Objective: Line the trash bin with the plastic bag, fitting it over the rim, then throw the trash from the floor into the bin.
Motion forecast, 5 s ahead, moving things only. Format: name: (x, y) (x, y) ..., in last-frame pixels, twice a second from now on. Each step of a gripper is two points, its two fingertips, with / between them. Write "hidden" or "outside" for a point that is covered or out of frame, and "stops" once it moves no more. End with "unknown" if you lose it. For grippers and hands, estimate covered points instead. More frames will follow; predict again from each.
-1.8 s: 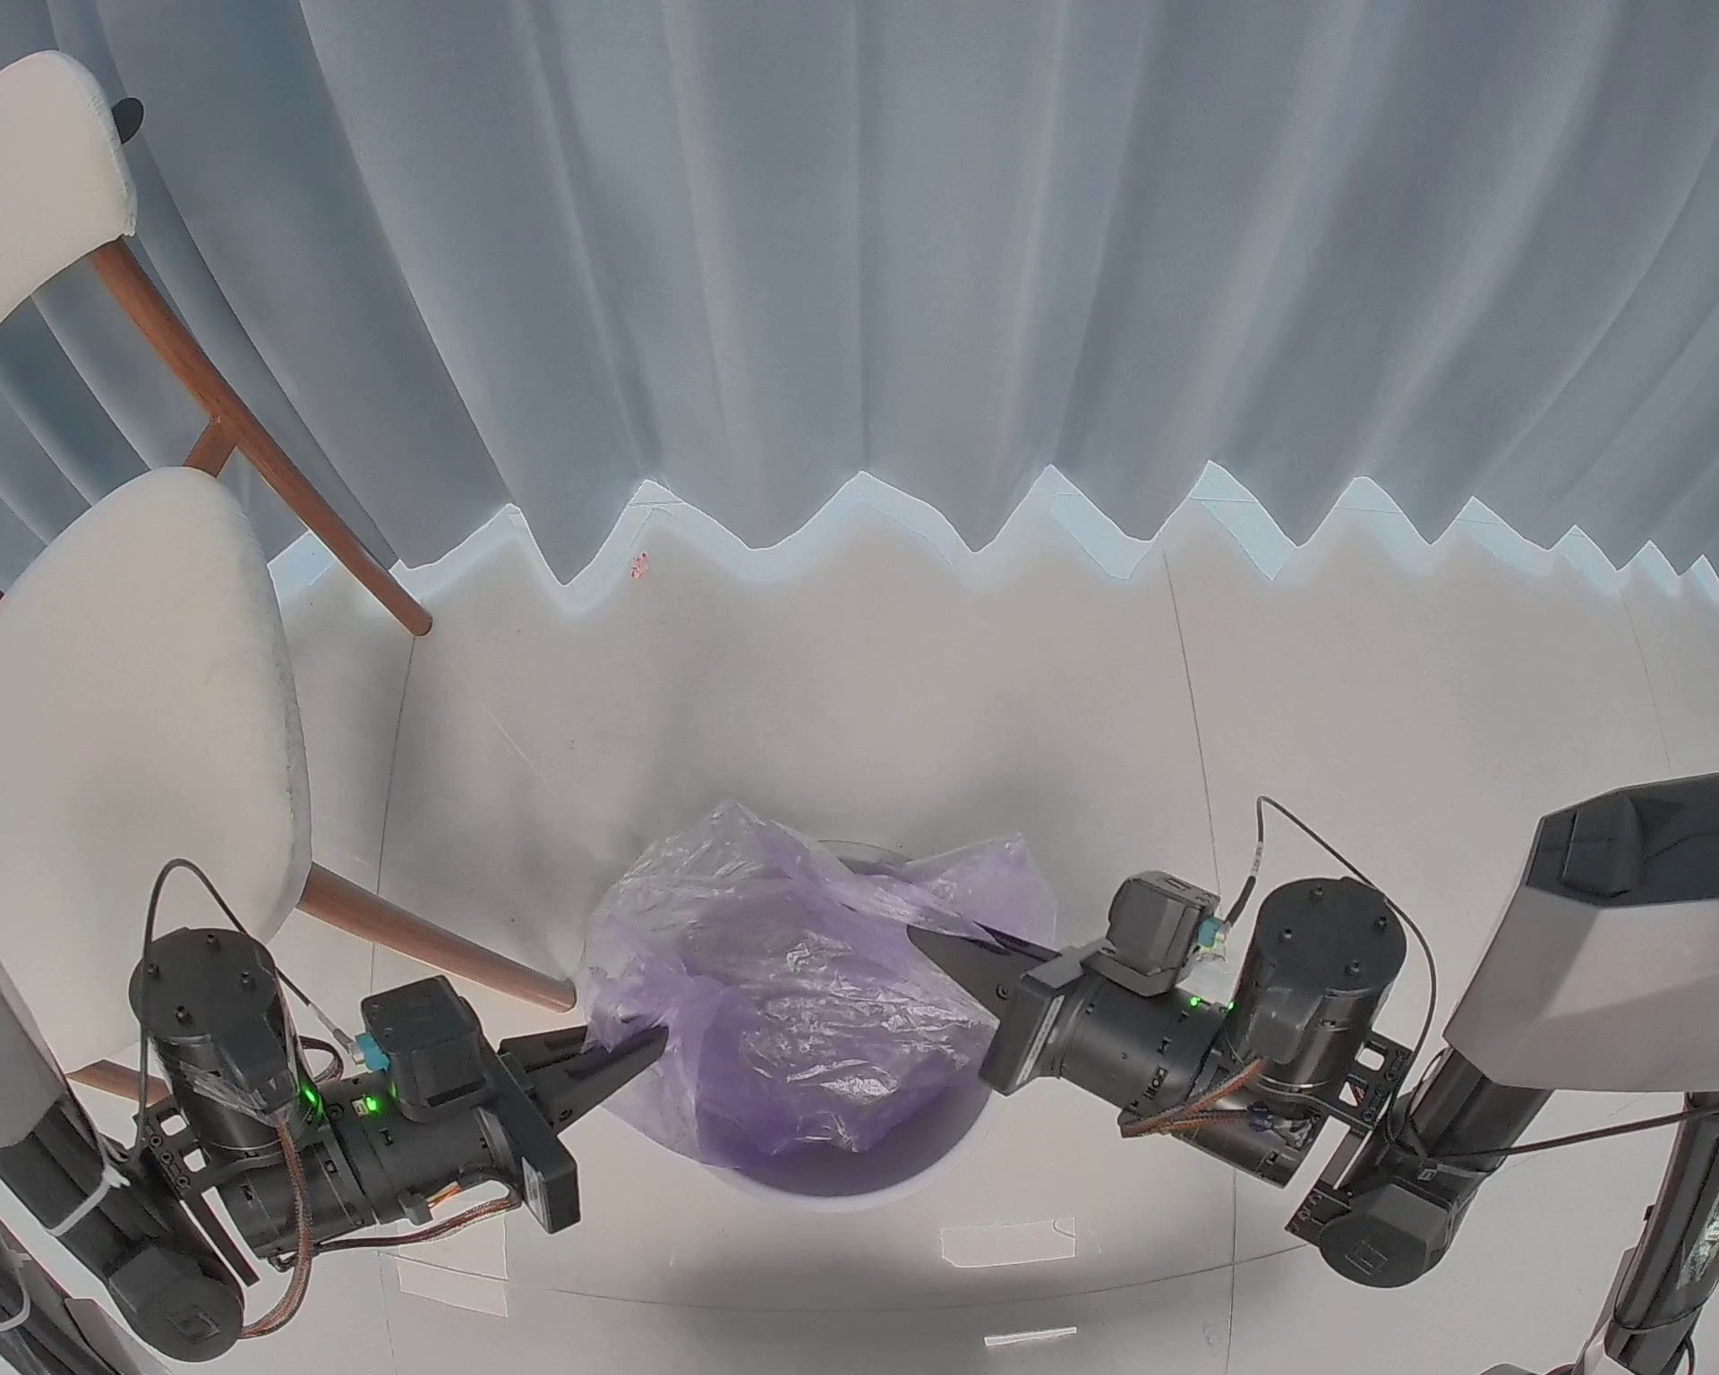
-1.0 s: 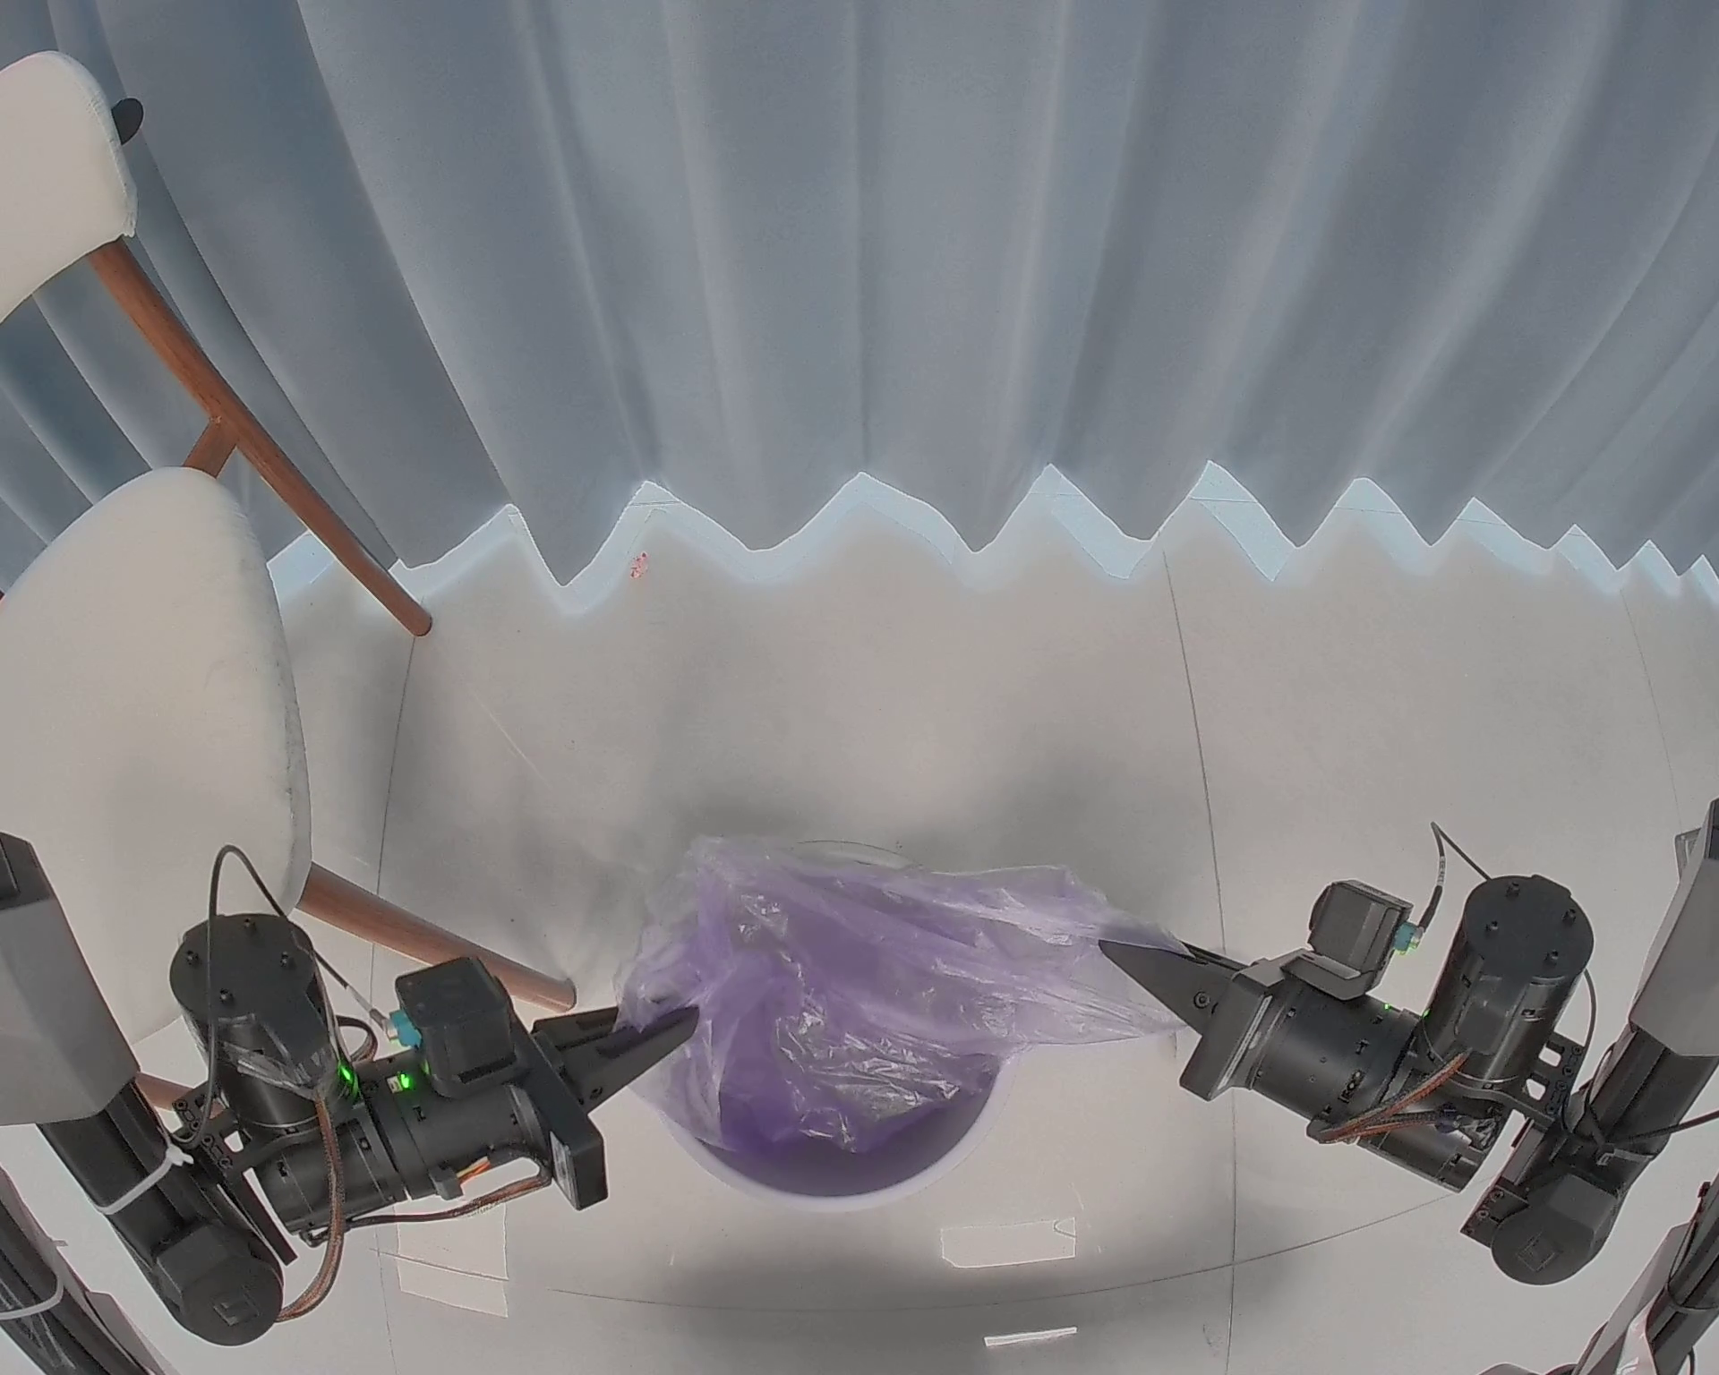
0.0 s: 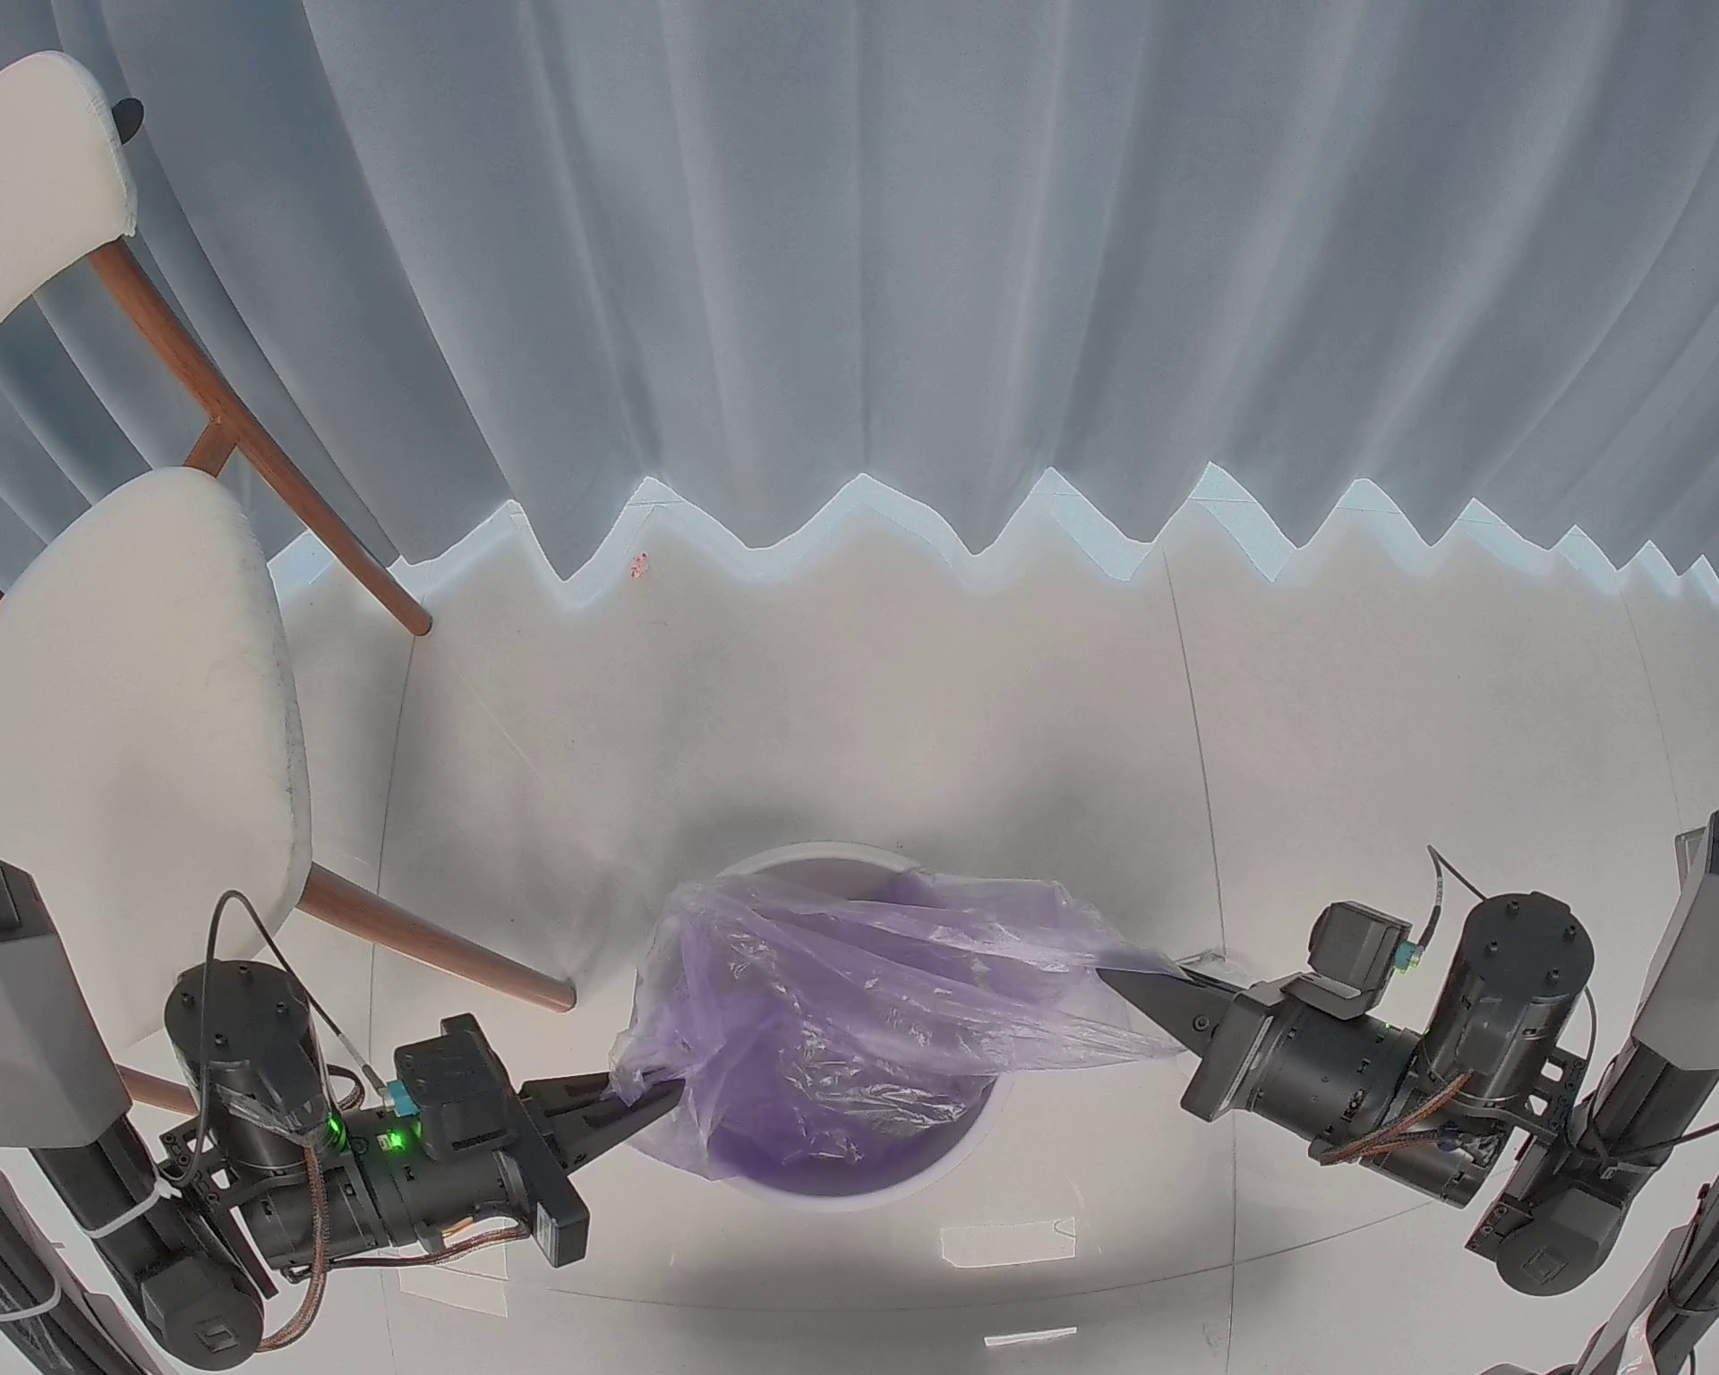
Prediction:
purple plastic bag: (859, 1021) (886, 1021) (846, 999) (846, 1012) (846, 1026) (838, 1031) (859, 1039) (865, 1028) (878, 1025) (892, 1022) (907, 1018)
robot's left gripper: (670, 1080)/(676, 1088) (730, 1147)/(735, 1156) (608, 991)/(723, 1143) (465, 775)/(599, 828) (541, 847)/(676, 916) (599, 889)/(727, 988) (662, 968)/(753, 1042) (678, 955)/(684, 960) (696, 1107)/(702, 1114) (673, 1129)/(678, 1136) (685, 1139)/(690, 1146)
robot's right gripper: (1111, 968)/(1116, 968) (1112, 967)/(1117, 966) (1115, 962)/(1120, 962) (1122, 975)/(1127, 975) (1117, 1061)/(1121, 1058) (1115, 1108)/(1119, 1105) (1111, 1116)/(1116, 1113) (1111, 1116)/(1116, 1113) (1120, 981)/(1124, 982) (1173, 837)/(1175, 840) (1151, 869)/(1154, 872)

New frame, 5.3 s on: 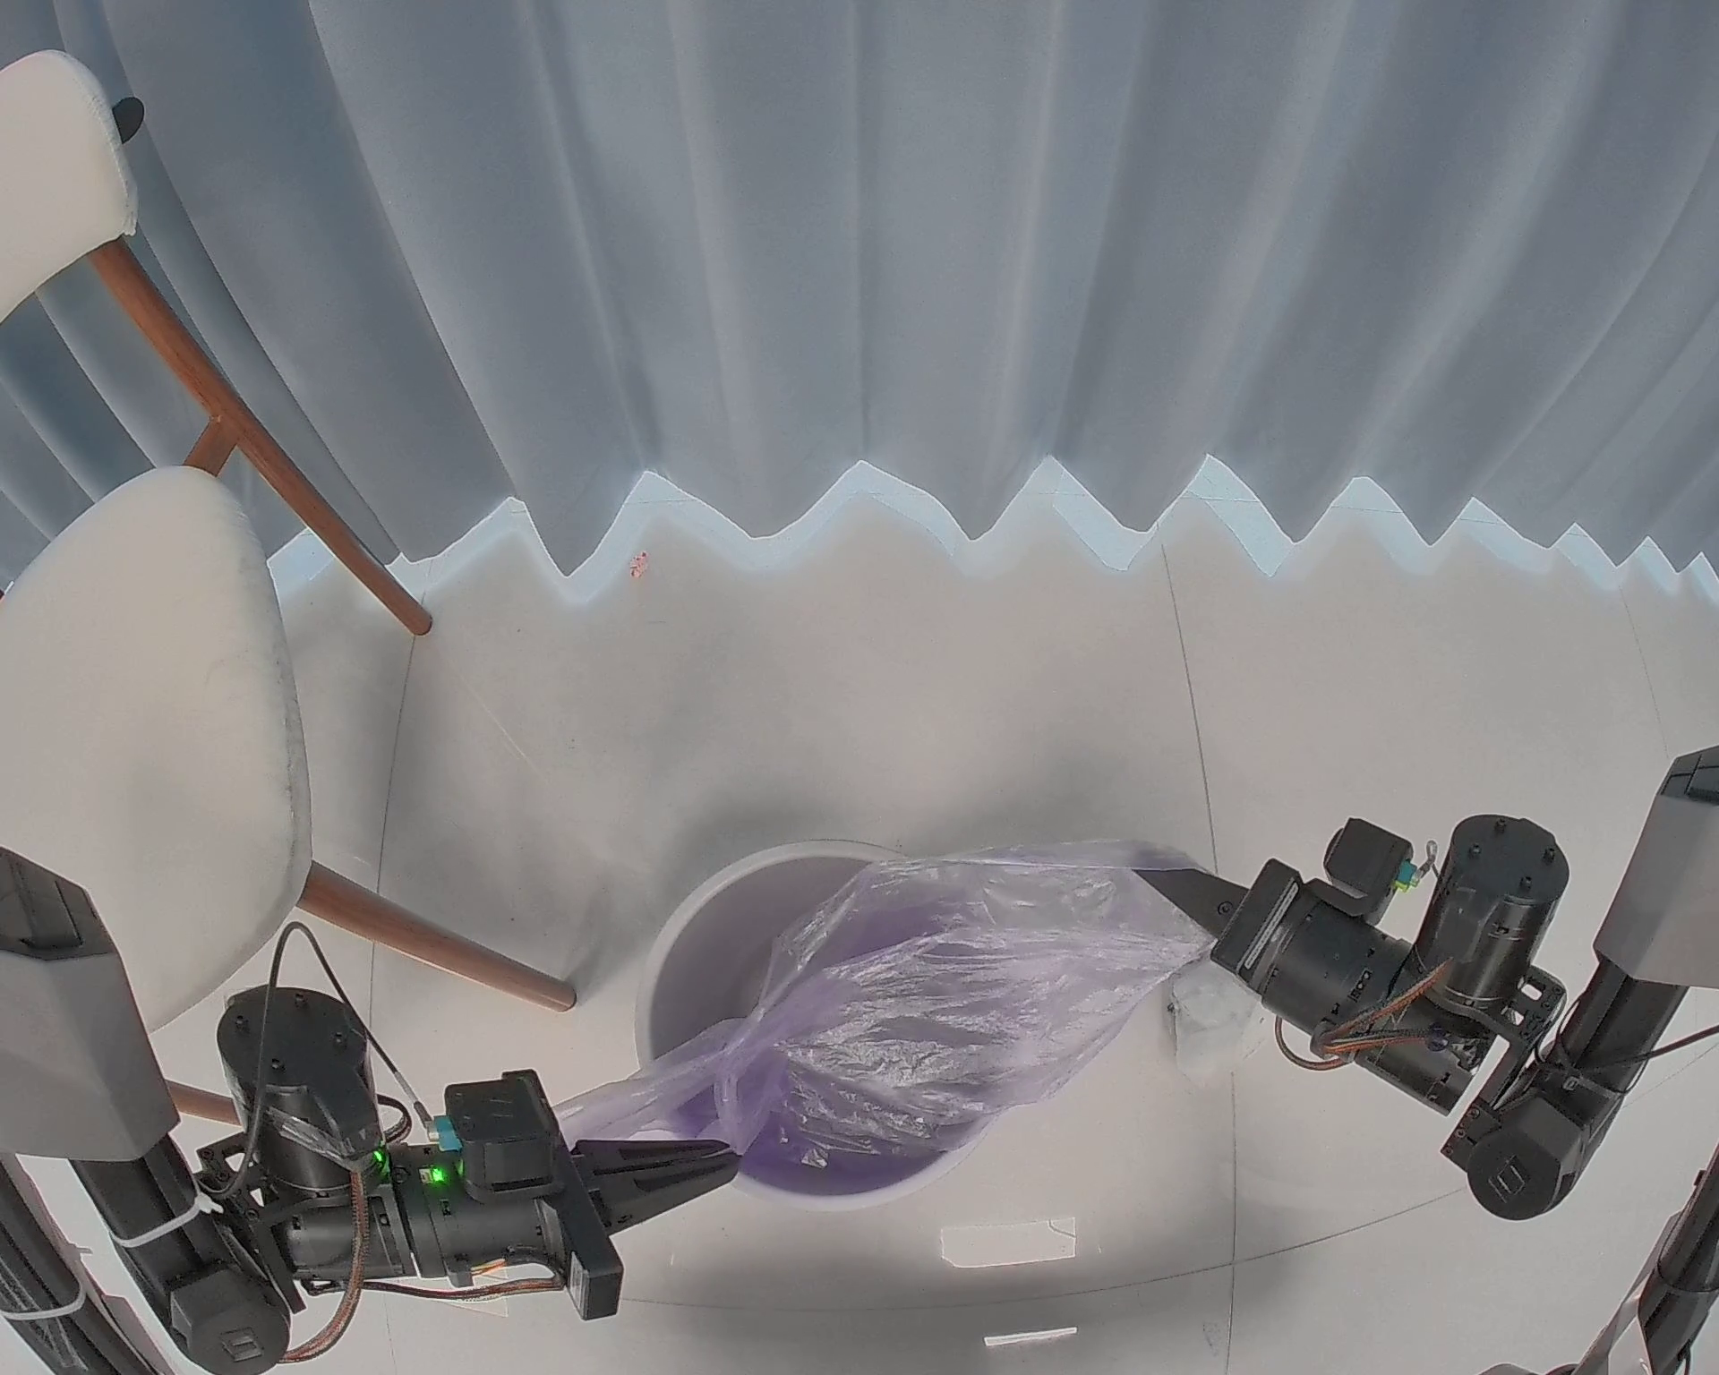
purple plastic bag: (919, 1015) (919, 999) (865, 996) (833, 983) (859, 988) (873, 994) (873, 994) (861, 1000) (849, 1006) stops
robot's left gripper: (727, 1156)/(731, 1163) (755, 1198)/(758, 1206) (695, 1153)/(698, 1161) (672, 1159)/(674, 1167) (704, 1202)/(706, 1210) (716, 1229)/(717, 1237) (729, 1241)/(730, 1250) (739, 1260)/(740, 1270) stops
robot's right gripper: (1144, 868)/(1147, 871) (1089, 802)/(1094, 806) (1006, 663)/(1010, 668) (938, 701)/(1002, 747) (1028, 822)/(1150, 895) (886, 922)/(1028, 986) (850, 917)/(985, 998) (854, 924)/(985, 1010) (829, 981)/(963, 1056) (809, 1062)/(918, 1108) (916, 1042)/(924, 1046)

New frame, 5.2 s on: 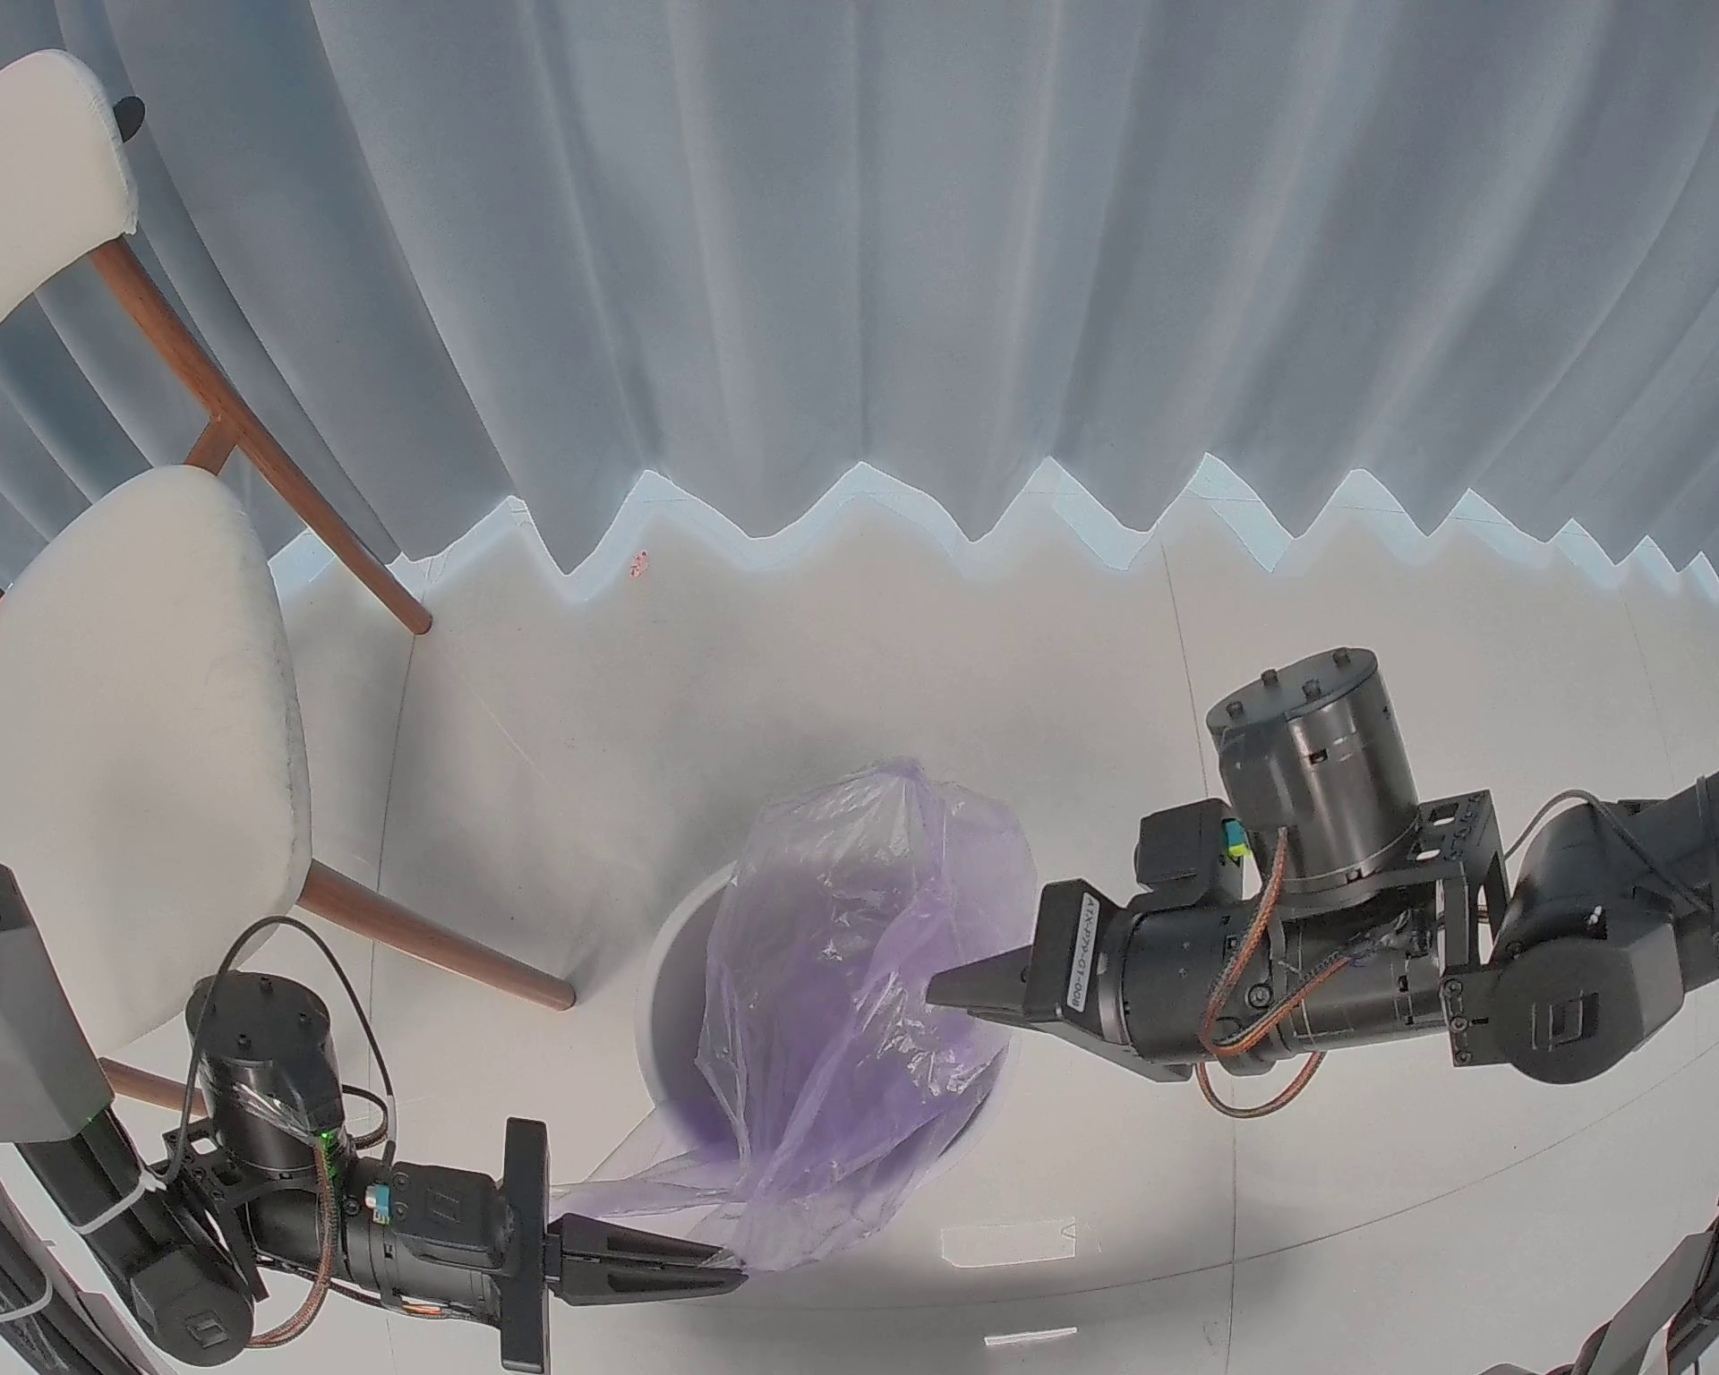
purple plastic bag: (846, 1012) (846, 1012) (846, 1015) (841, 1006) (835, 997) (846, 1007) (882, 1036) (907, 1048) (919, 1045) (913, 1042) (897, 1037)
robot's left gripper: (736, 1267)/(737, 1276) (738, 1272)/(739, 1282) (739, 1276)/(739, 1285) (735, 1275)/(736, 1284) (732, 1264)/(732, 1274) (675, 1164)/(686, 1215) (588, 905)/(678, 1017) (565, 983)/(665, 1121) (587, 1074)/(640, 1238) (595, 1096)/(649, 1250) (642, 1150)/(645, 1157)
robot's right gripper: (940, 998)/(979, 1015) (880, 901)/(1040, 942) (900, 874)/(1058, 898) (956, 887)/(1014, 896) (1004, 878)/(1012, 880) (1006, 764)/(1012, 769) (1117, 880)/(1120, 883) (1166, 852)/(1168, 855) (1168, 845)/(1170, 849) (1159, 864)/(1161, 867) (1139, 896)/(1142, 899)

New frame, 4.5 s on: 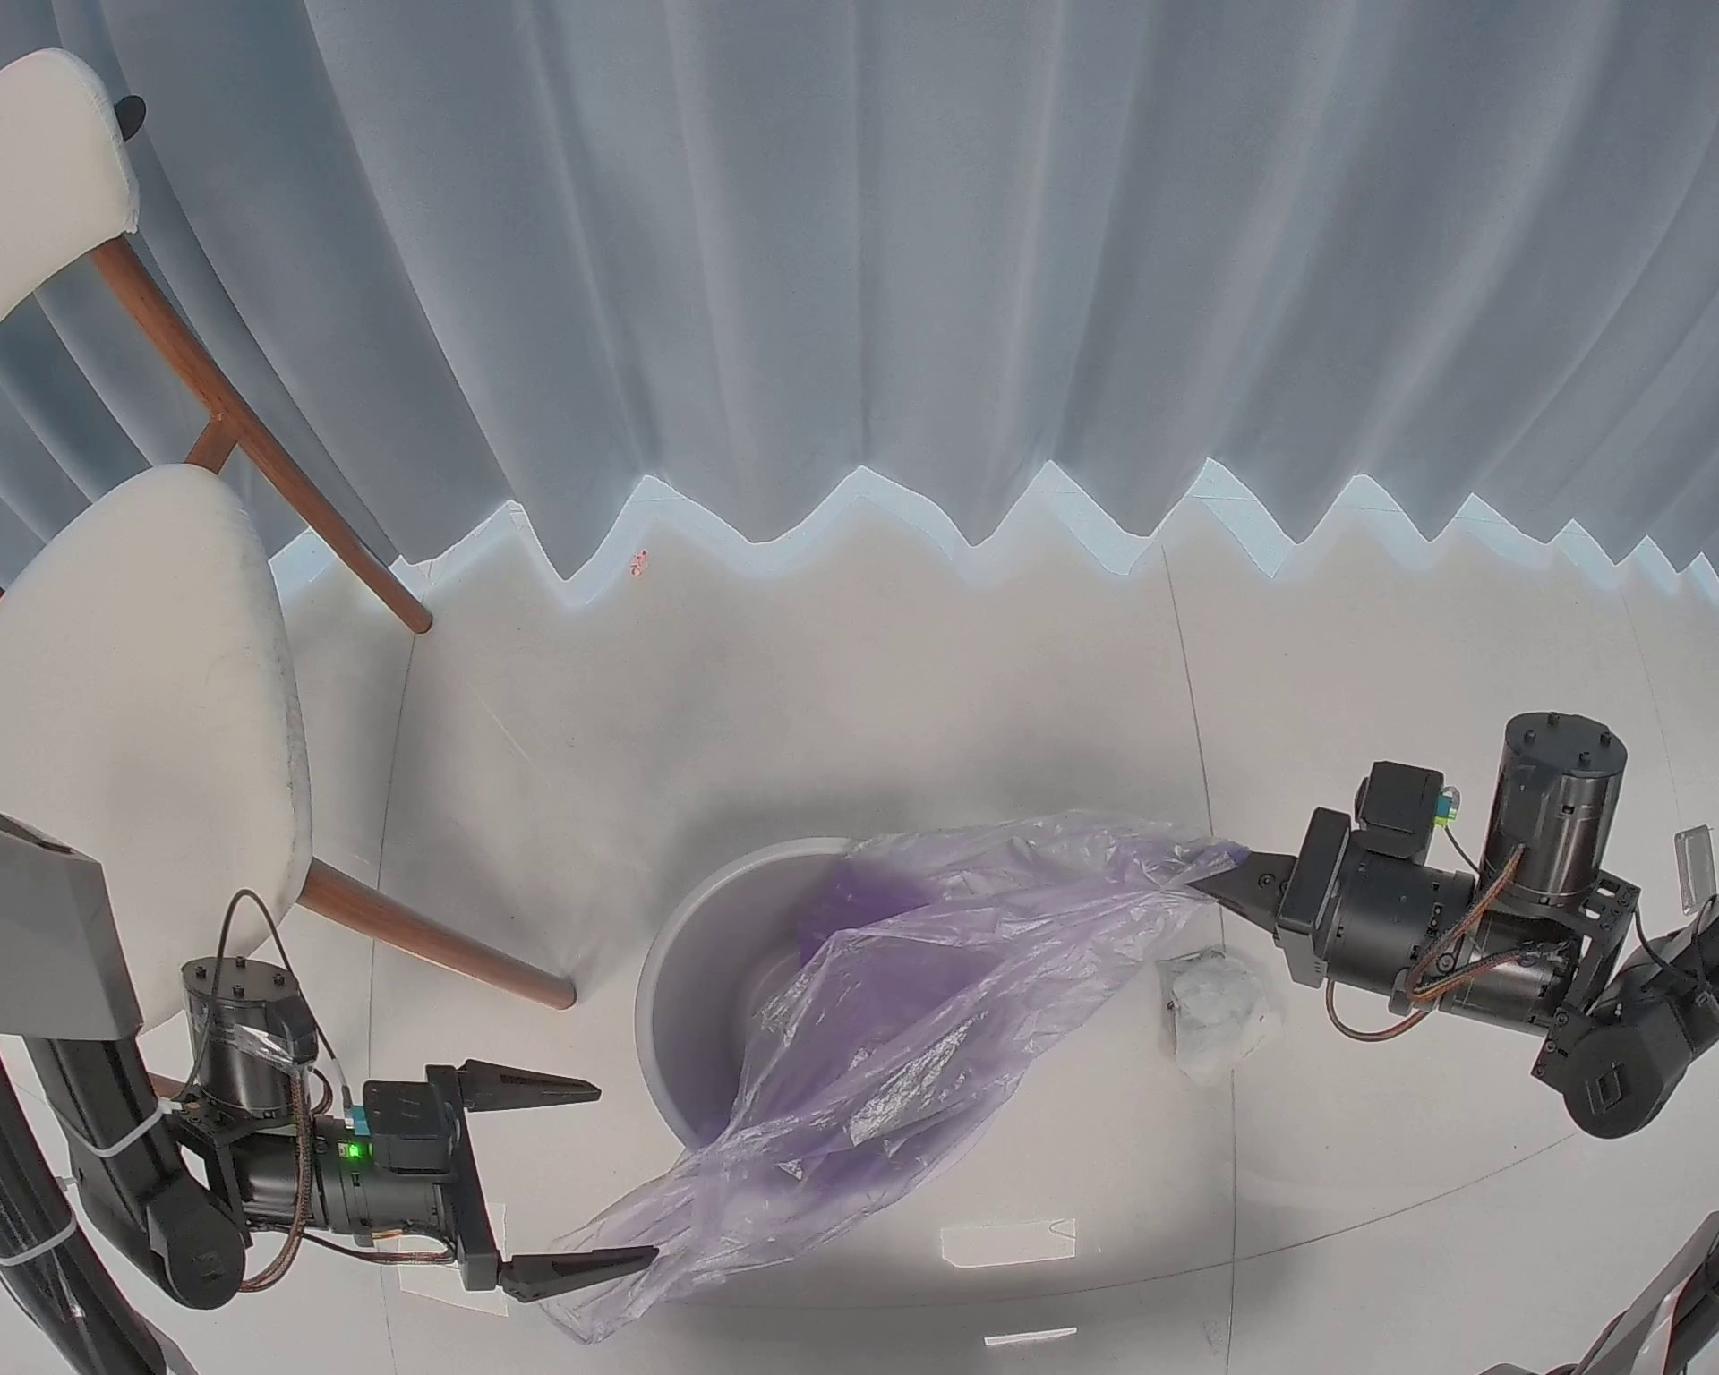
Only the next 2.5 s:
purple plastic bag: (913, 1042) (897, 1037) (861, 964) (844, 937) stops
robot's left gripper: (595, 1096)/(649, 1250) (642, 1150)/(645, 1157) (632, 953)/(638, 955) (634, 811)/(640, 811) (602, 860)/(609, 860) (593, 937)/(599, 938)
robot's right gripper: (1159, 864)/(1161, 867) (1139, 896)/(1142, 899) (1100, 832)/(1102, 837) (1038, 671)/(1041, 678) (1038, 679)/(1041, 684) (1067, 796)/(1071, 800)

